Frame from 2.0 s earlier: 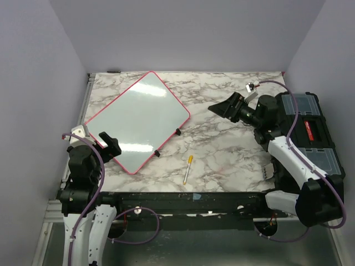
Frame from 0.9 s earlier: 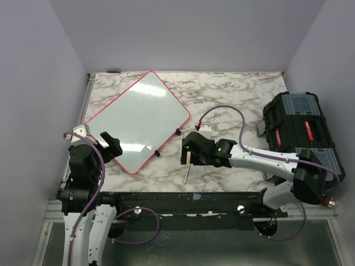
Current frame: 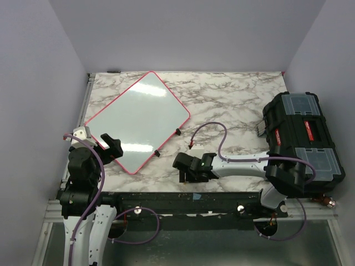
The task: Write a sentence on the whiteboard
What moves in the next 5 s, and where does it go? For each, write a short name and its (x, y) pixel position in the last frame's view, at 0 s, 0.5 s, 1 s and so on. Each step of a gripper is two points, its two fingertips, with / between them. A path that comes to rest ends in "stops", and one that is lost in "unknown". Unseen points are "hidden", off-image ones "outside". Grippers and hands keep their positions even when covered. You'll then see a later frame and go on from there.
white marker: (187, 171) hidden hidden (183, 159) (181, 161) (177, 164) (176, 165) (176, 165) (175, 163) (174, 157) (172, 145)
yellow marker cap: hidden hidden hidden (176, 147) (174, 149) (170, 153) hidden hidden hidden hidden hidden
robot's left gripper: (98, 147)/(118, 140) (98, 147)/(118, 140) (105, 145)/(125, 140) (135, 143)/(149, 143) (151, 143)/(158, 143) (163, 148)/(168, 149) (168, 151)/(170, 152) (171, 152)/(171, 152) (170, 155)/(171, 155) (170, 154)/(171, 154) (170, 139)/(170, 139)
robot's right gripper: (182, 179)/(197, 179) (185, 175)/(189, 174) (191, 174)/(191, 174) (188, 166)/(188, 166) (182, 164)/(182, 164) (179, 167)/(179, 167) (179, 168)/(179, 168) (179, 169)/(179, 169) (179, 169)/(179, 169) (173, 173)/(184, 159) (168, 155)/(182, 145)

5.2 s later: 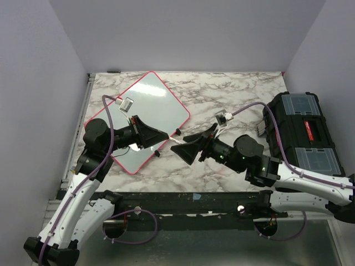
robot's left gripper: (168, 134)/(168, 135) (163, 125)/(163, 126) (162, 124)/(162, 124) (162, 124)/(162, 125) (161, 125)/(161, 126) stops
robot's right gripper: (172, 146)/(183, 138) (175, 138)/(180, 130) (171, 139)/(174, 132) (168, 140)/(170, 134) (167, 138)/(168, 134) (167, 136)/(169, 132) (167, 134)/(168, 132) (167, 133)/(168, 133) (167, 135)/(167, 134) stops

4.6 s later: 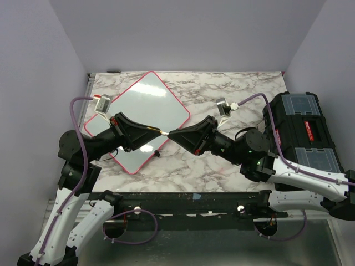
white marker: (169, 135) (169, 134) (169, 134) (169, 135) (171, 137) (193, 137) (210, 127) (228, 122) (237, 124) stops
yellow marker cap: (154, 129) (155, 128) (154, 129) (154, 130) (156, 132) (159, 124) hidden hidden hidden (227, 142) (238, 149)
robot's left gripper: (160, 128)/(160, 129) (161, 128)/(161, 128) (161, 128)/(161, 129) (161, 129)/(161, 130) (161, 130)/(161, 131) (163, 123)/(163, 123) (168, 113)/(169, 113) (193, 123)/(194, 123) (215, 129)/(216, 129) (214, 134)/(220, 134) (210, 132)/(221, 131)
robot's right gripper: (168, 135)/(169, 134) (168, 138)/(169, 136) (168, 138)/(169, 135) (168, 137)/(169, 135) (169, 137)/(170, 137) (189, 137)/(189, 137) (209, 128)/(209, 128) (220, 119)/(221, 119) (235, 123)/(236, 123) stops

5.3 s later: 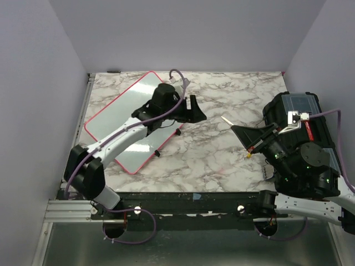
red-framed whiteboard: (139, 121) (139, 121) (139, 121) (139, 121) (139, 121) (139, 121) (140, 122) (144, 124) (147, 127) (152, 127) (159, 127)
white marker: (236, 127) (222, 128) (211, 131) (208, 133) (205, 136) (205, 136) (206, 137) (207, 137) (208, 137) stops
robot's left gripper: (194, 116)/(206, 117) (140, 98)/(154, 97) (97, 97)/(111, 90) (96, 99)/(108, 91) (101, 100)/(112, 92) (107, 103)/(117, 96) (109, 103)/(119, 98) (121, 107)/(129, 104) (133, 110)/(142, 107) (140, 107)/(148, 105) (153, 104)/(161, 103)
robot's right gripper: (233, 125)/(233, 125) (217, 127)/(218, 127) (208, 129)/(209, 130) (205, 132)/(206, 132) (202, 134)/(203, 134) (202, 134)/(203, 135) (203, 135)/(204, 135) (204, 136)/(205, 136) stops

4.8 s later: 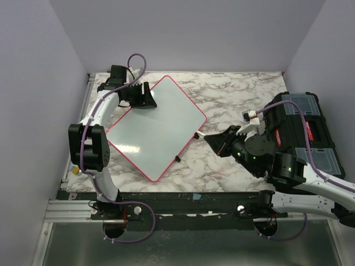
red-framed whiteboard: (157, 127) (164, 127) (164, 127) (164, 127) (164, 127) (164, 128) (165, 127) (166, 127) (168, 125) stops
white marker: (209, 138) (211, 136) (211, 136) (210, 137) (210, 137) (207, 138) (192, 138) (168, 137) (155, 136) (150, 135) (150, 132)
robot's left gripper: (148, 106)/(156, 105) (157, 104)/(168, 104) (136, 97)/(151, 97) (133, 104)/(142, 102) (140, 107)/(144, 105) (142, 107)/(143, 106) (145, 106)/(146, 106) (147, 106)/(147, 106) (150, 106)/(150, 106) (151, 106)/(152, 106) (153, 106)/(153, 106)
robot's right gripper: (206, 136)/(207, 136) (209, 135)/(210, 135) (209, 135)/(210, 135) (206, 136)/(207, 136) (208, 135)/(209, 135) (207, 136)/(208, 136) (188, 136)/(189, 136) (163, 135)/(164, 135) (150, 134)/(151, 134) (144, 135)/(145, 134) (145, 131)/(146, 130)

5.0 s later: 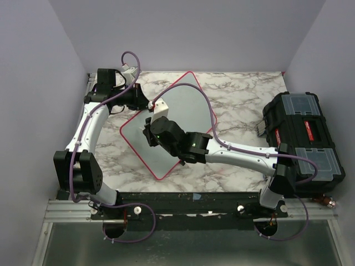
white marker: (150, 132) (150, 131) (148, 132) (150, 135) (153, 138) (154, 140) (150, 142) (157, 137) (166, 131) stops
robot's right gripper: (145, 131)/(146, 130) (144, 130)/(145, 129) (142, 131)/(144, 130) (144, 136)/(146, 136) (148, 136)/(149, 135) (149, 139)/(151, 139) (146, 142)/(147, 141) (148, 134)/(149, 134) (163, 129)/(164, 129) (165, 126)/(166, 126) (164, 126)/(165, 126)

